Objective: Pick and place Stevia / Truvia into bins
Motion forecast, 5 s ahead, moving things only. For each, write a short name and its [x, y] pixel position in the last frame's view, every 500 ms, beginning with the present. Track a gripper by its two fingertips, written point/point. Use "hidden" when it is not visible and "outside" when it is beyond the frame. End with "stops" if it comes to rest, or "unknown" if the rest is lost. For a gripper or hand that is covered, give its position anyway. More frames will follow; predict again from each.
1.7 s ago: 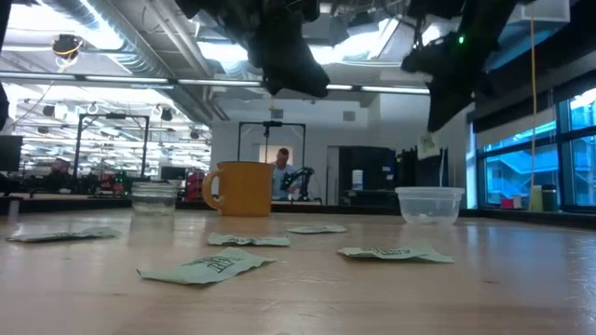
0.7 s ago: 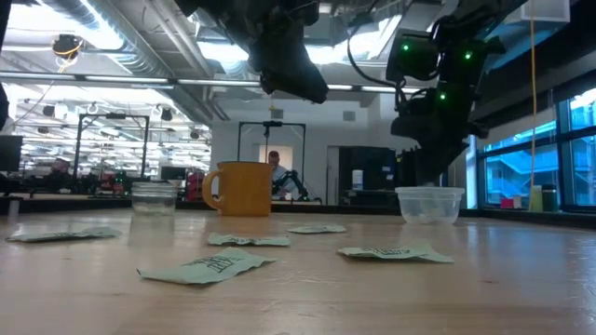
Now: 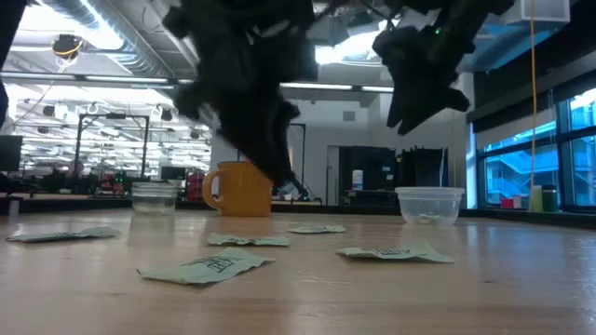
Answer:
green sweetener packet: [317, 229] [327, 230] [337, 230] [346, 231] [361, 232] [367, 232] [371, 232] [374, 233] [382, 234] stops
robot's left gripper: [290, 181]/[284, 183] [298, 221]/[295, 224] [305, 222]/[304, 222] [321, 245]/[321, 245] [346, 233]/[345, 234] [362, 234]/[362, 234] [366, 231]/[366, 231] [360, 235]/[360, 235] [372, 229]/[372, 229] stops
robot's right gripper: [389, 126]/[399, 133] [407, 126]/[418, 135] [399, 109]/[410, 122] [444, 135]/[457, 146] [432, 169]/[446, 188] [430, 186]/[445, 205] [399, 210]/[415, 230] [415, 225]/[433, 245] [412, 228]/[430, 246] [410, 229]/[420, 239] [414, 232]/[414, 233]

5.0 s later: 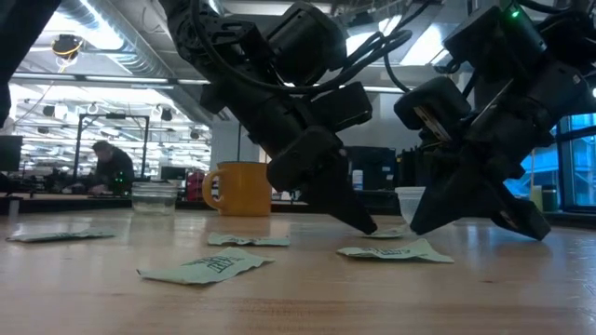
green sweetener packet: [386, 232] [390, 176] [395, 121] [410, 146] [424, 171] [423, 193] [425, 202] [429, 214] stops
robot's left gripper: [374, 225]/[374, 226] [339, 146]/[339, 147] [327, 86]/[326, 82] [329, 89]/[328, 85] [329, 88]/[329, 84] [329, 89]/[329, 84] [329, 89]/[329, 84] [330, 75]/[325, 74] [360, 119]/[354, 120] [367, 205]/[364, 211] [364, 230]/[362, 232]
robot's right gripper: [414, 232]/[414, 233] [407, 201]/[407, 201] [414, 107]/[414, 107] [459, 118]/[459, 118] [440, 157]/[440, 157] [432, 181]/[432, 181] [428, 180]/[433, 182] [408, 129]/[416, 135] [419, 70]/[422, 86] [436, 108]/[440, 127] [440, 150]/[448, 172]

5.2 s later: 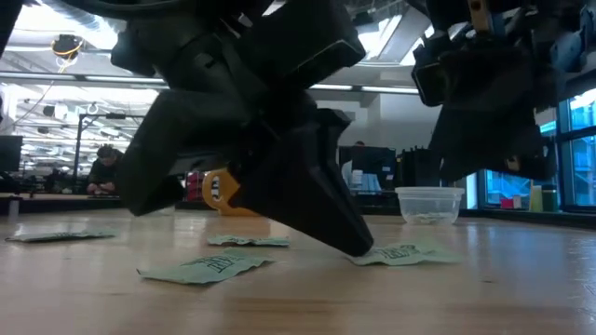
green sweetener packet: [403, 253] [407, 253] [410, 253] [409, 248] [398, 235] [388, 221] [411, 184] [428, 157] [428, 183] [430, 206] [431, 213]
robot's left gripper: [365, 249]/[364, 252] [365, 259]/[364, 261] [365, 261]/[363, 263] [366, 261]/[365, 263] [369, 258]/[367, 261] [337, 148]/[334, 153] [316, 129]/[311, 130] [317, 134]/[313, 136] [318, 136]/[314, 137] [318, 136]/[314, 137] [298, 145]/[291, 149]
robot's right gripper: [434, 154]/[443, 176] [465, 225]/[478, 245] [450, 247]/[463, 266] [419, 233]/[430, 252] [432, 247]/[432, 248] [407, 195]/[407, 195] [412, 110]/[412, 110] [436, 140]/[436, 140] [431, 168]/[431, 168] [435, 186]/[437, 187] [429, 175]/[439, 178]

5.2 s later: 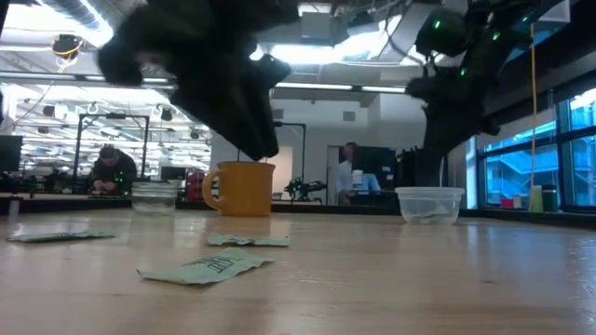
green sweetener packet: [249, 240] [250, 241] [278, 241] [332, 241] [347, 240] [356, 238] [359, 236] [359, 233] [353, 230] [366, 195] [410, 145]
robot's left gripper: [274, 153]/[264, 156] [242, 227]/[234, 231] [257, 255]/[253, 257] [300, 257]/[297, 259] [318, 259]/[316, 262] [336, 248]/[334, 251] [339, 246]/[338, 248] [340, 245]/[338, 248] [333, 223]/[330, 230] [321, 97]/[320, 97] [319, 65]/[317, 59]
robot's right gripper: [424, 155]/[434, 159] [376, 76]/[380, 89] [395, 108]/[403, 124] [382, 159]/[395, 177] [388, 223]/[405, 241] [379, 216]/[398, 238] [368, 208]/[386, 231] [373, 214]/[384, 228] [375, 218]/[376, 219] [360, 155]/[360, 155] [423, 126]/[423, 126]

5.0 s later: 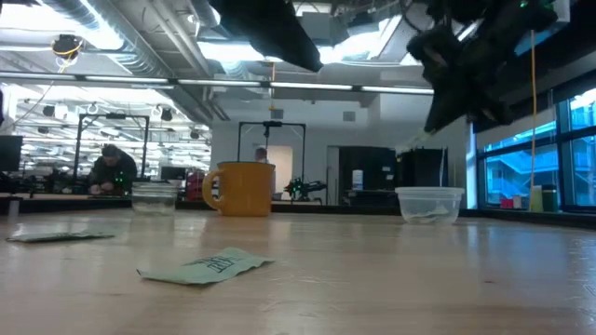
green sweetener packet: [413, 141] [427, 183] [429, 197] [428, 207] [427, 210] [427, 210] [427, 210] [427, 210] hidden hidden hidden
green sweetener packet: [208, 267] [208, 267] [208, 267] [208, 267] [208, 267] [210, 267] [245, 261] [287, 251] [297, 251] [302, 248] [304, 245]
robot's left gripper: [319, 65]/[317, 59] [318, 66]/[317, 60] [318, 66]/[317, 61] [271, 58]/[259, 49] [236, 161]/[236, 161] [190, 272]/[189, 272] [216, 286]/[216, 286] [260, 271]/[260, 271] [268, 269]/[268, 269] [278, 265]/[277, 265] [280, 263]/[280, 264]
robot's right gripper: [426, 129]/[426, 129] [432, 175]/[432, 175] [430, 184]/[437, 186] [409, 142]/[417, 148] [393, 80]/[397, 93] [412, 79]/[416, 97] [395, 88]/[397, 113] [380, 190]/[390, 211] [340, 213]/[353, 233] [321, 232]/[335, 250] [328, 226]/[341, 247]

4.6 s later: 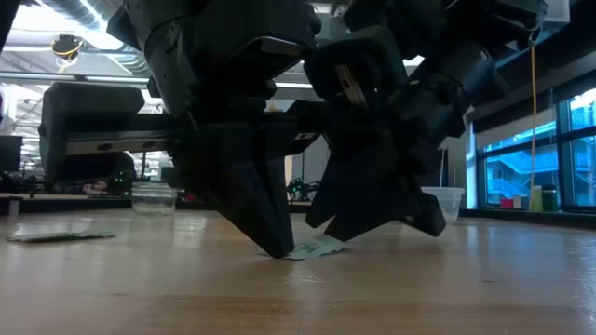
green sweetener packet: [303, 248] [304, 244] [305, 241] [305, 238] [302, 237] [290, 230] [327, 199] [398, 155] [420, 165] [427, 188] [428, 200]
robot's left gripper: [278, 265]/[278, 265] [280, 264]/[280, 264] [259, 273]/[259, 273] [262, 271]/[262, 271] [260, 272]/[260, 272] [244, 264]/[243, 264] [245, 144]/[245, 144] [234, 114]/[234, 114] [245, 116]/[245, 116] [246, 115]/[246, 115] [218, 126]/[218, 126]
robot's right gripper: [321, 232]/[335, 250] [328, 225]/[340, 245] [328, 215]/[337, 234] [331, 218]/[336, 231] [333, 223]/[333, 224] [324, 216]/[324, 216] [326, 158]/[326, 158] [406, 121]/[406, 121] [429, 155]/[430, 155] [429, 176]/[430, 177] [431, 174]/[439, 175]

